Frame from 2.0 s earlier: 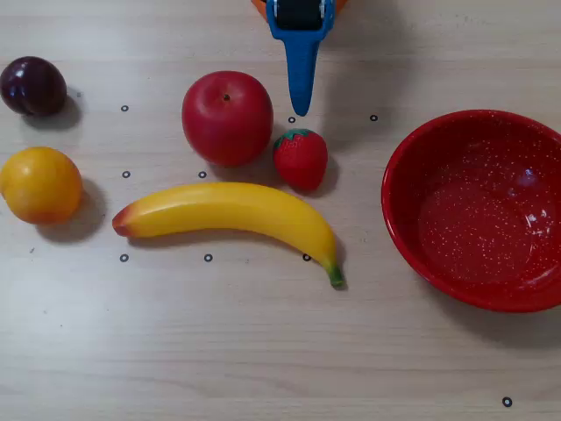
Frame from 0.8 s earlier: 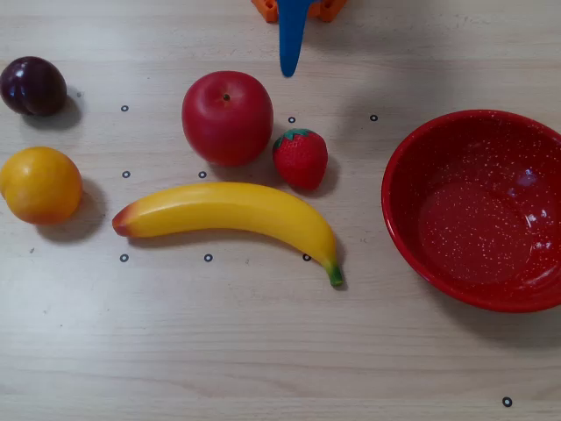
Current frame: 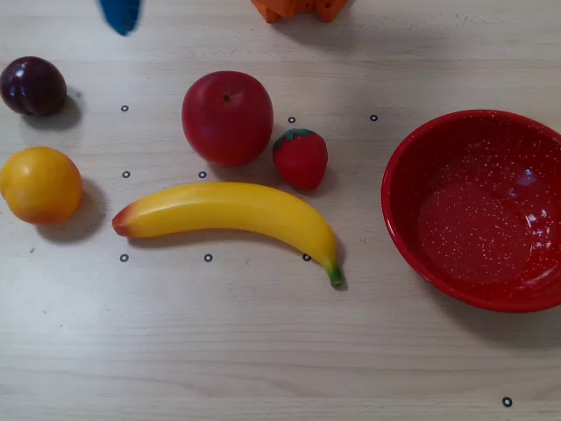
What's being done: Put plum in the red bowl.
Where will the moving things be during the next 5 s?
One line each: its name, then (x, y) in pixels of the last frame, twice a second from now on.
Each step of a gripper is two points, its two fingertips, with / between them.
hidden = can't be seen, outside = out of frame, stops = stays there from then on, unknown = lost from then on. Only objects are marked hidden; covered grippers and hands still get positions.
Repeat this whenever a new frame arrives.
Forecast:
blue robot gripper: (131, 28)/(123, 32) (42, 28)/(33, 34) (29, 23)/(11, 66) (28, 31)/(1, 93) (33, 52)/(0, 114) (43, 67)/(9, 135) (47, 70)/(14, 144) (45, 70)/(11, 145) (43, 70)/(19, 143) (43, 70)/(33, 136) (42, 70)/(38, 129)

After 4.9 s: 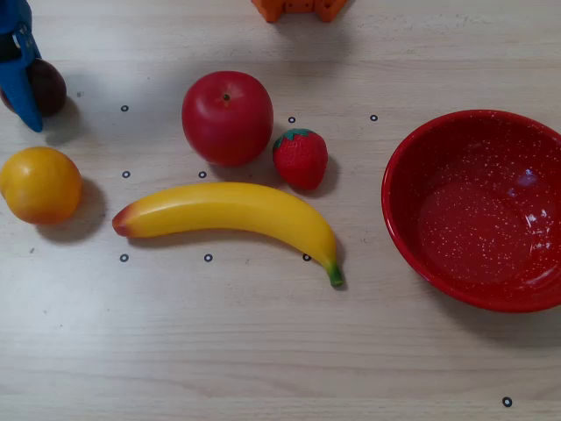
dark purple plum: (33, 87) (31, 86) (6, 46) (179, 58) (381, 85) (475, 143) (485, 214) (503, 238) (508, 252) (509, 248) (513, 250)
blue robot gripper: (42, 70)/(39, 130) (39, 69)/(33, 128) (18, 24)/(0, 88) (185, 39)/(181, 109) (365, 78)/(413, 134) (446, 125)/(534, 166) (457, 168)/(556, 202) (444, 156)/(493, 172) (395, 124)/(401, 128) (311, 82)/(312, 86) (282, 100)/(281, 106)

